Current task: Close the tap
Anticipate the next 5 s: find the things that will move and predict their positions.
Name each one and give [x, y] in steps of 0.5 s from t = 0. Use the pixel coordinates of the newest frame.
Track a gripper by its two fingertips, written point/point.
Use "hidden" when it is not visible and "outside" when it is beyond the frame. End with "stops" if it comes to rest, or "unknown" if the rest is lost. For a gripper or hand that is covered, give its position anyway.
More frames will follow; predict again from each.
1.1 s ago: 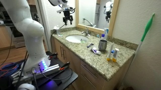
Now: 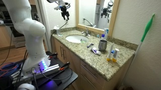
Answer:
gripper: [68, 20]/[65, 20] [79, 25]/[76, 23] [78, 25]/[75, 24] [84, 24]/[81, 23] [85, 28]/[82, 26] [87, 29]/[84, 28] [88, 27]/[85, 26] [87, 27]/[85, 26] [87, 28]/[84, 26] [86, 28]/[85, 27] [87, 28]/[86, 28]

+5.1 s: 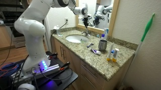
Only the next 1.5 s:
gripper: [87, 28]/[86, 28] [85, 30]/[84, 30] [84, 31]/[83, 30] [83, 29]/[80, 29]

